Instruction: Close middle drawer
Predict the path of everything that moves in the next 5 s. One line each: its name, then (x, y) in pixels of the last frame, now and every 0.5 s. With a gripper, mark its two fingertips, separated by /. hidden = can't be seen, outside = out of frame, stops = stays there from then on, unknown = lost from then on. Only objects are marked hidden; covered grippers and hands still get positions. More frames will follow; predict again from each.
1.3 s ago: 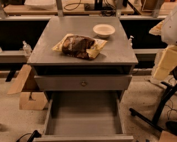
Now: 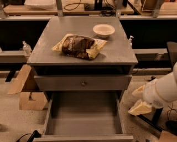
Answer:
gray wooden drawer with knob: (84, 117) (84, 117) (84, 117) (84, 117) (84, 117) (84, 117) (84, 117) (84, 116) (84, 113) (84, 110) (84, 105)
robot gripper with yellow fingers: (132, 94)/(129, 112) (126, 109)/(125, 113) (124, 111)/(123, 113) outside outside outside outside outside outside (103, 139)/(103, 140) (99, 132)/(99, 133)

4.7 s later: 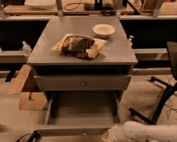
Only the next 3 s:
gray wooden drawer with knob: (84, 110) (84, 103) (84, 101) (84, 100) (84, 97) (84, 94) (84, 90)
robot gripper with yellow fingers: (101, 137)/(101, 138) (98, 129)/(98, 131) (96, 125)/(96, 126) (96, 122)/(96, 124) (96, 119)/(96, 121) (97, 115)/(96, 117) (97, 110)/(97, 111)

